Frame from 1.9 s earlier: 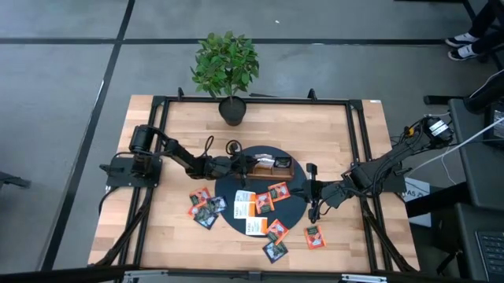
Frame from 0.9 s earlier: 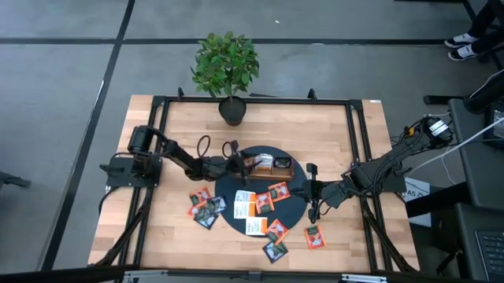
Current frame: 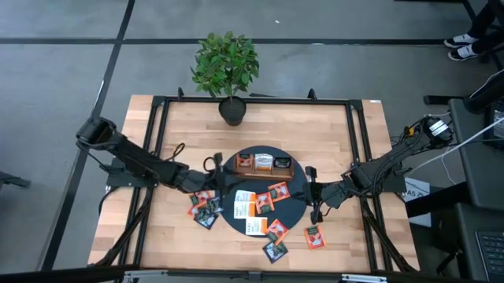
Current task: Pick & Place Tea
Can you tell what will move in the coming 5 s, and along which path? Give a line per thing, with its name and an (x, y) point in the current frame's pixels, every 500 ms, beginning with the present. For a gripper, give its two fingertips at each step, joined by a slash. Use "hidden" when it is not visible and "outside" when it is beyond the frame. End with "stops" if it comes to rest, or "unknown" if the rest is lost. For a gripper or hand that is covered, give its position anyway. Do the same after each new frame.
robot's left gripper: (245, 176)/(245, 182) (232, 194)/(232, 200) (222, 198)/(222, 203) (220, 200)/(219, 206) (216, 203)/(216, 208) (215, 204)/(215, 209) (206, 205)/(207, 209) (197, 209)/(199, 213) (192, 209)/(195, 212) (183, 204)/(187, 207) (177, 195)/(181, 197)

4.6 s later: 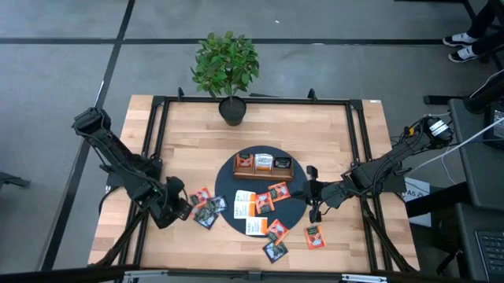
orange tea bag: (200, 197) (200, 197) (200, 197) (200, 197) (200, 197) (200, 197) (201, 196) (203, 195) (204, 194) (205, 192) (209, 189)
robot's left gripper: (183, 203)/(186, 206) (178, 194)/(182, 196) (182, 195)/(186, 197) (185, 194)/(190, 197) (187, 193)/(193, 195) (189, 196)/(196, 198) (191, 196)/(198, 198) (194, 193)/(198, 194) (195, 191)/(196, 191) (197, 190)/(197, 190) (201, 184)/(201, 184)

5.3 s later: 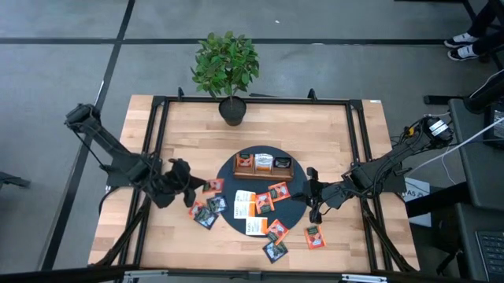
orange tea bag: (213, 186) (221, 182) (230, 178) (237, 172) (244, 165) (247, 165) (247, 166) (245, 165) (245, 164) hidden hidden
robot's left gripper: (206, 182)/(206, 182) (214, 174)/(214, 174) (227, 171)/(227, 171) (238, 159)/(238, 159) (243, 158)/(243, 158) stops

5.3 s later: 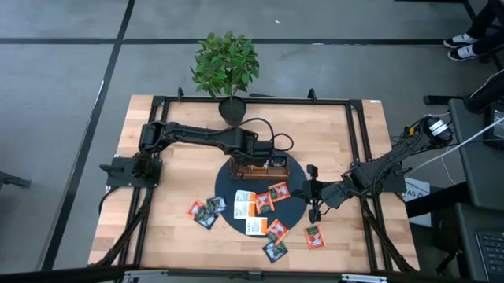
robot's left gripper: (245, 158)/(245, 158) (245, 159)/(245, 159) (245, 160)/(245, 160) (244, 156)/(244, 156) (245, 155)/(244, 155) (245, 154)/(244, 157) (247, 152)/(246, 155) (243, 161)/(243, 161) (248, 186)/(248, 186) (242, 196)/(242, 196) (233, 198)/(233, 198)

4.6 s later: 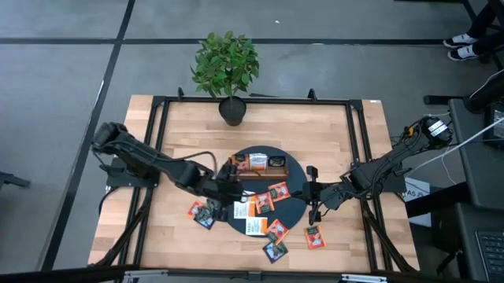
robot's left gripper: (240, 196)/(240, 196) (231, 198)/(231, 198) (228, 199)/(228, 200) (230, 195)/(230, 196) (222, 196)/(224, 201) (207, 199)/(212, 203) (204, 196)/(210, 200) (207, 200)/(212, 205) (207, 201)/(212, 205) (210, 204)/(214, 208) (212, 205)/(215, 208)

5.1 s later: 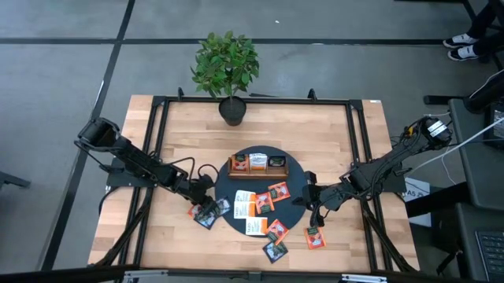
dark blue tea bag: (220, 207) (222, 208) (224, 208) (226, 208) (230, 204) (238, 193) (248, 186) (259, 183) (265, 183) hidden hidden
robot's left gripper: (212, 205)/(216, 208) (212, 205)/(215, 208) (214, 206)/(214, 206) (217, 205)/(217, 205) (222, 203)/(222, 203) (229, 191)/(229, 192) (239, 182)/(239, 182) (252, 179)/(252, 179) (258, 177)/(258, 177) stops
robot's right gripper: (292, 204)/(292, 203) (292, 204)/(292, 203) (292, 204)/(292, 203) (292, 204)/(292, 203) (290, 204)/(290, 202) (282, 199)/(282, 198) (280, 196)/(280, 190) (276, 193)/(275, 180) (266, 188)/(266, 176) (260, 185)/(261, 173) (258, 185)/(259, 176)

